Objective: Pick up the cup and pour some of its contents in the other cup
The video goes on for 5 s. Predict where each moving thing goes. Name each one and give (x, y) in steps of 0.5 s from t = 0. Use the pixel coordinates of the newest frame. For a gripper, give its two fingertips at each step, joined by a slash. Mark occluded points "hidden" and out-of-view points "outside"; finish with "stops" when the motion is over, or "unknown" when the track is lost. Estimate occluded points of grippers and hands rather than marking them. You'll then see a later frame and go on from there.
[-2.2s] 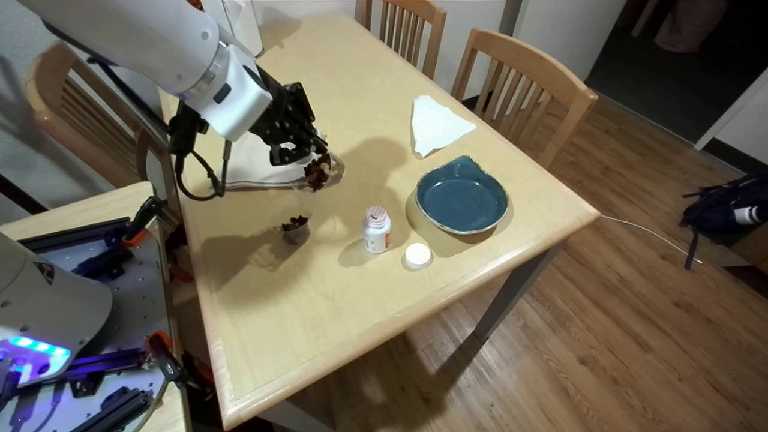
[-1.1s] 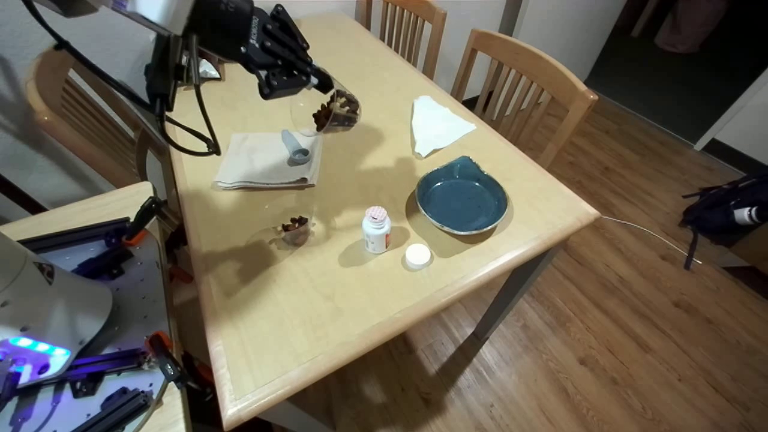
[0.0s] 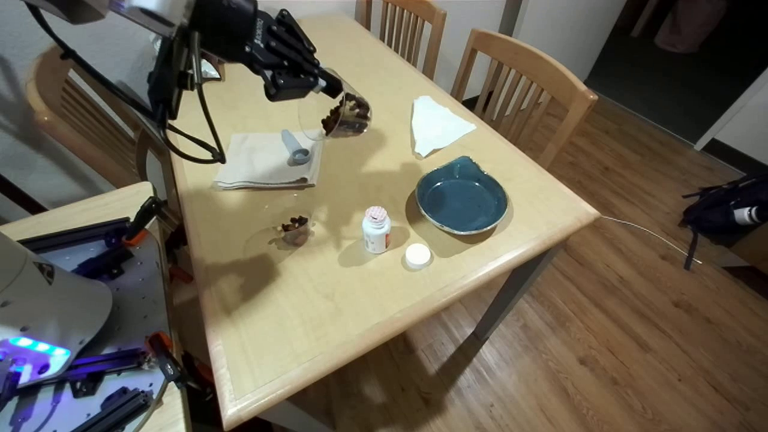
clear plastic cup with snacks: (335, 113) (352, 87) (356, 66) (357, 47) (356, 24) (354, 7) hidden hidden hidden hidden hidden
gripper: (339, 90)/(339, 87) (358, 69)/(357, 67) (354, 73)/(354, 71) (357, 42)/(357, 40) outside outside outside outside outside outside outside

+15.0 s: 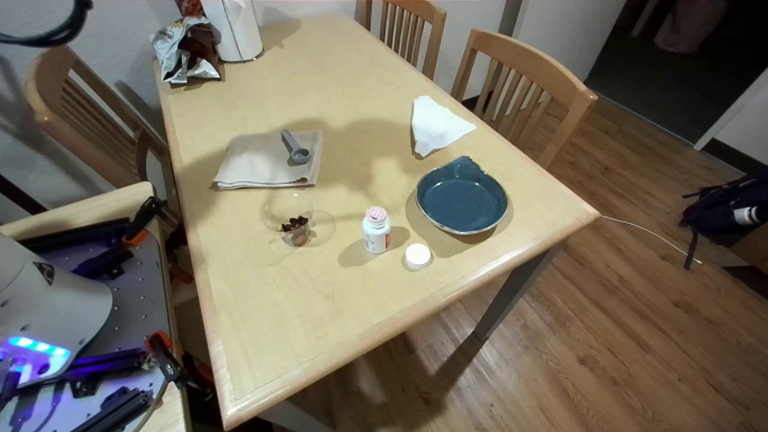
clear plastic cup with snacks: hidden (209, 2) (163, 10) (131, 8) (103, 19) (108, 38) (113, 45) (160, 55) (212, 65) (265, 76) (259, 82)
gripper: outside outside (173, 1)/(172, 0) outside (104, 14)/(104, 12) (106, 38)/(105, 36) (110, 42)/(110, 41) (132, 50)/(131, 49) (173, 60)/(172, 60) (258, 79)/(257, 80) (251, 84)/(250, 84)

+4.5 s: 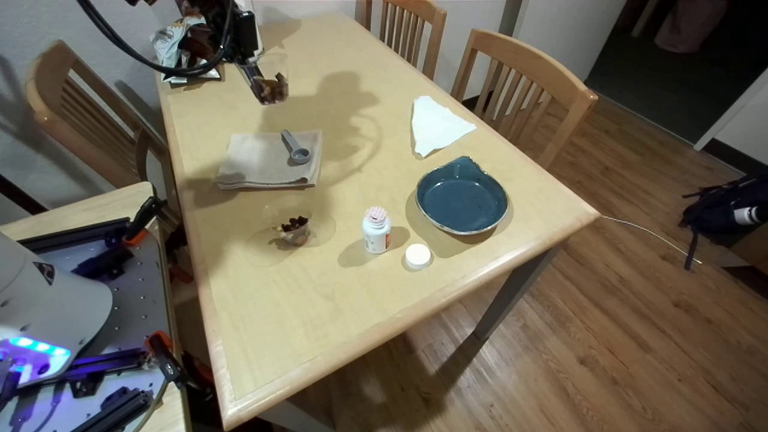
clear plastic cup with snacks: (269, 77) (259, 82) (268, 72) (289, 70) (317, 76) (345, 81) (345, 89) (343, 100) (342, 116) stops
gripper: (259, 80)/(258, 81) (250, 83)/(249, 84) (257, 63)/(255, 63) (266, 63)/(264, 63) (305, 73)/(303, 73) (335, 82)/(334, 82) (337, 84)/(336, 84) (332, 102)/(331, 102) (336, 116)/(334, 116) (337, 118)/(335, 117) (344, 114)/(331, 112)

